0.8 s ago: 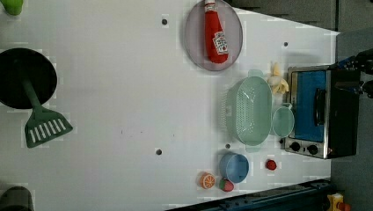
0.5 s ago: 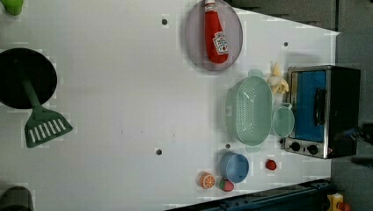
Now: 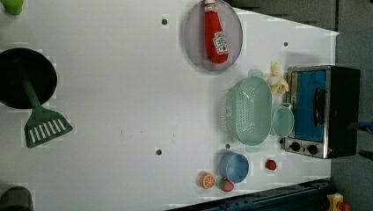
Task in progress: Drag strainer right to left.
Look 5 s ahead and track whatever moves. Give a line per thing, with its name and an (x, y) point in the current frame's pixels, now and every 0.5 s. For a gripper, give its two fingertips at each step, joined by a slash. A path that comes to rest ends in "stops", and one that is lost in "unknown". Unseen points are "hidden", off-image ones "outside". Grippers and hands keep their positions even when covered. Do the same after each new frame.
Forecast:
green oval strainer: (248, 111) (248, 111) (248, 111) (246, 110) (241, 110) (231, 110) (219, 110) (206, 110) (193, 109) (181, 105) (168, 106)
black two-finger gripper: (348, 126)/(359, 152) (273, 112)/(281, 136) (244, 99)/(249, 124) (238, 101)/(240, 125) (231, 102)/(231, 127) (221, 102)/(221, 128) (207, 101)/(207, 128) (192, 99)/(191, 127) (177, 96)/(176, 125) (163, 91)/(163, 122) (147, 92)/(147, 123)

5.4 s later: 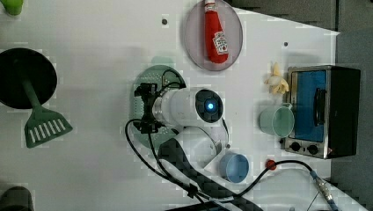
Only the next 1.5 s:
green oval strainer: (159, 107) (148, 108) (145, 112) (145, 112)
black two-finger gripper: (135, 93)/(135, 124) (123, 97)/(124, 128) (123, 106)/(127, 136) (171, 89)/(182, 120)

